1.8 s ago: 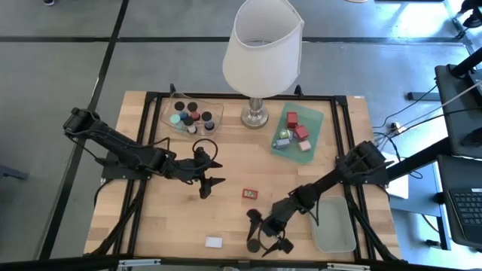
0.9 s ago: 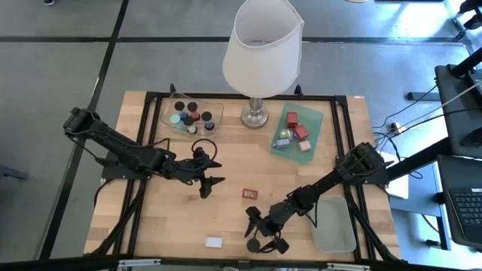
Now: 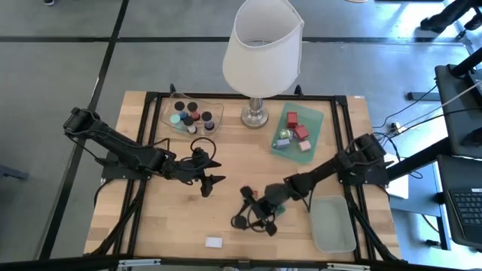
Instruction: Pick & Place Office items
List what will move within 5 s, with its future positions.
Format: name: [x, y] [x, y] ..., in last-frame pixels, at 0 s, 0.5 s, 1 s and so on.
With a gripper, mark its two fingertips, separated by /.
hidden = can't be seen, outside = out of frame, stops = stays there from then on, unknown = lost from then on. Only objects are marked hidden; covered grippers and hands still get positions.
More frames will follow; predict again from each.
orange paint bottle with black cap: [240, 222] [230, 184] [232, 174] [233, 164] [233, 156] [233, 156] [233, 156] [233, 156] [233, 156] [233, 156] [235, 149]
robot's left gripper: [222, 165]/[226, 177] [217, 167]/[222, 178] [215, 169]/[220, 180] [214, 168]/[219, 179] [214, 165]/[219, 177] [212, 158]/[218, 170] [217, 157]/[224, 170] [219, 153]/[226, 165] [226, 148]/[232, 161] [234, 144]/[238, 158] [236, 146]/[239, 154]
robot's right gripper: [242, 229]/[235, 218] [230, 189]/[227, 178] [231, 161]/[233, 151] [231, 158]/[233, 149] [230, 161]/[234, 147] [257, 154]/[262, 139] [286, 150]/[290, 133] stops

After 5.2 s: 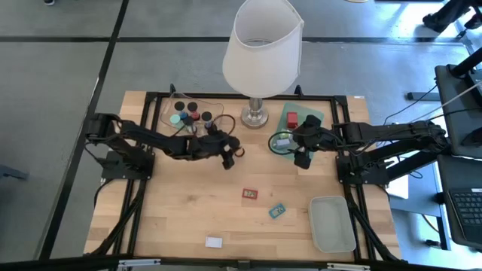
orange paint bottle with black cap: [236, 147] [206, 120] [198, 123] [198, 123] [200, 123] [203, 124] [205, 124] stops
robot's left gripper: [236, 139]/[241, 148] [204, 110]/[213, 116] [195, 117]/[203, 121] [194, 119]/[203, 123] [197, 117]/[206, 122] [199, 115]/[207, 119] [204, 118]/[211, 123] [204, 116]/[212, 122] [208, 116]/[215, 125] [219, 150]/[220, 163] [217, 158]/[218, 172]
robot's right gripper: [288, 150]/[293, 133] [288, 150]/[293, 133] [287, 149]/[293, 133] [287, 149]/[293, 133] [287, 149]/[293, 133] [286, 149]/[291, 133] [286, 149]/[291, 133] [286, 149]/[291, 133] [286, 149]/[291, 133] [279, 169]/[279, 151] [255, 187]/[256, 169]

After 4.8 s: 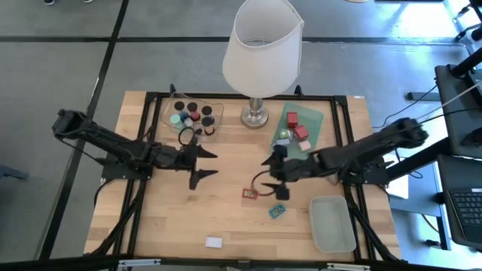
red pencil sharpener: [250, 193] [250, 193] [250, 193] [250, 193] [251, 194] [259, 187] [295, 187] [320, 201] hidden hidden hidden
robot's right gripper: [263, 183]/[262, 164] [253, 194]/[253, 177] [247, 201]/[247, 185] [247, 203]/[249, 187] [248, 199]/[249, 191] [252, 192]/[253, 184] [289, 192]/[291, 183] [316, 204]/[318, 196] [321, 209]/[324, 202] stops

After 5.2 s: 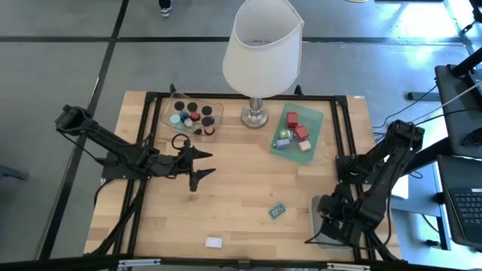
teal pencil sharpener: [277, 211] [277, 211] [277, 211] [277, 211] [277, 211] hidden hidden hidden [277, 210] [276, 206] [297, 207]
robot's right gripper: [321, 216]/[326, 203] [294, 215]/[296, 200] [281, 212]/[282, 192] [281, 223]/[277, 203] [278, 228]/[271, 209] [274, 222]/[269, 204] [274, 224]/[270, 206] [275, 219]/[271, 202] [276, 215]/[274, 202] [274, 210]/[273, 203] [295, 210]/[295, 202]

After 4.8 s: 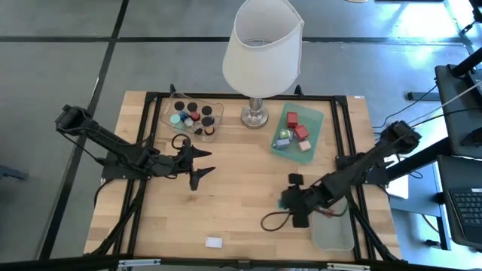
teal pencil sharpener: [285, 202] [315, 214] [322, 223] [321, 222] [320, 222] [320, 222] hidden hidden hidden hidden hidden
robot's left gripper: [212, 154]/[216, 167] [212, 154]/[215, 167] [212, 154]/[215, 167] [212, 153]/[215, 167] [211, 152]/[215, 165] [211, 152]/[215, 165] [217, 163]/[219, 177] [216, 216]/[209, 230] [217, 238]/[212, 254] [213, 236]/[209, 252] [212, 235]/[209, 250]
robot's right gripper: [283, 209]/[282, 201] [313, 219]/[313, 210] [320, 228]/[321, 219] [318, 227]/[320, 219] [318, 225]/[320, 215] [321, 226]/[324, 212] [300, 231]/[299, 215] [290, 234]/[288, 217] [285, 227]/[283, 210] stops

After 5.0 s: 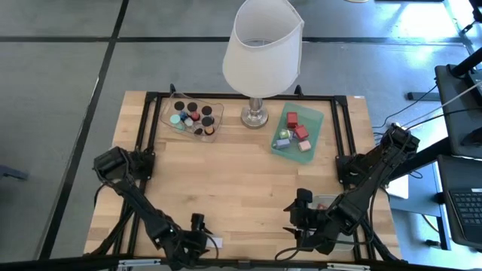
white rectangular sharpener: [214, 242] [214, 242] [217, 236] [227, 219] [239, 200] [245, 190] [247, 186] [248, 184] hidden hidden hidden
robot's left gripper: [212, 235]/[209, 250] [212, 234]/[210, 249] [213, 236]/[212, 245] [223, 216]/[225, 224] [236, 192]/[239, 199] [240, 185]/[243, 192] [242, 182]/[246, 189] [243, 179]/[247, 185] [243, 181]/[249, 191] [231, 183]/[241, 195] [230, 186]/[240, 197]
robot's right gripper: [283, 227]/[284, 211] [283, 227]/[284, 211] [283, 228]/[284, 211] [272, 217]/[276, 200] [261, 197]/[269, 185] [254, 190]/[262, 179] [250, 189]/[257, 177] [251, 183]/[253, 179] [251, 184]/[252, 181] [279, 199]/[281, 196] [312, 215]/[314, 212]

